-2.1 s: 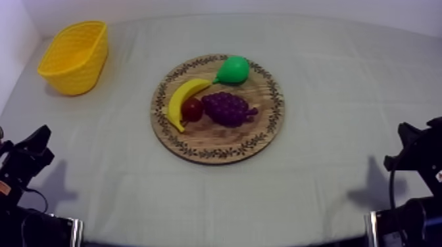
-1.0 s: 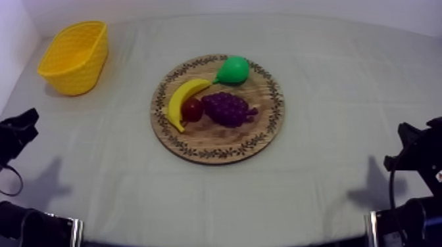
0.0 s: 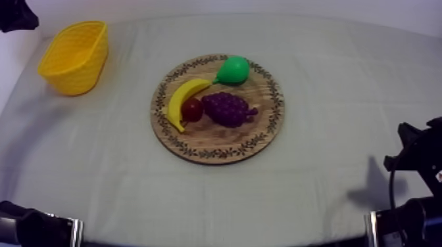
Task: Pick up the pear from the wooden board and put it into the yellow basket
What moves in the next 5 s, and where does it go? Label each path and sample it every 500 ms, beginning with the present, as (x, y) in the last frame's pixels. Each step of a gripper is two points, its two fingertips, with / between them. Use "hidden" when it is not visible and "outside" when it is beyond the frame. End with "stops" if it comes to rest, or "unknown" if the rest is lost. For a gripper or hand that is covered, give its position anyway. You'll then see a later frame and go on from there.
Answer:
robot's left gripper: (37, 27)/(37, 27) (93, 16)/(93, 16) (178, 23)/(178, 23) (231, 19)/(231, 19) (223, 9)/(223, 9) (213, 7)/(220, 22) (204, 13)/(220, 42) (218, 38)/(233, 69) (223, 53)/(240, 83) (226, 61)/(243, 89) (223, 65)/(237, 83)

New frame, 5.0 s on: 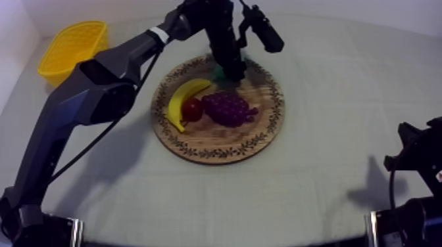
green toy pear: (231, 67) (240, 51) (232, 32) (151, 9) (73, 17) (48, 27) (63, 43) (73, 58) stops
robot's left gripper: (223, 65)/(237, 83) (236, 49)/(251, 70) (230, 31)/(246, 54) (139, 5)/(158, 21) (62, 18)/(82, 26) (44, 33)/(64, 35) (58, 50)/(79, 50) (54, 54)/(85, 54) (56, 42)/(77, 42) (55, 26)/(62, 25) (50, 30)/(50, 30)

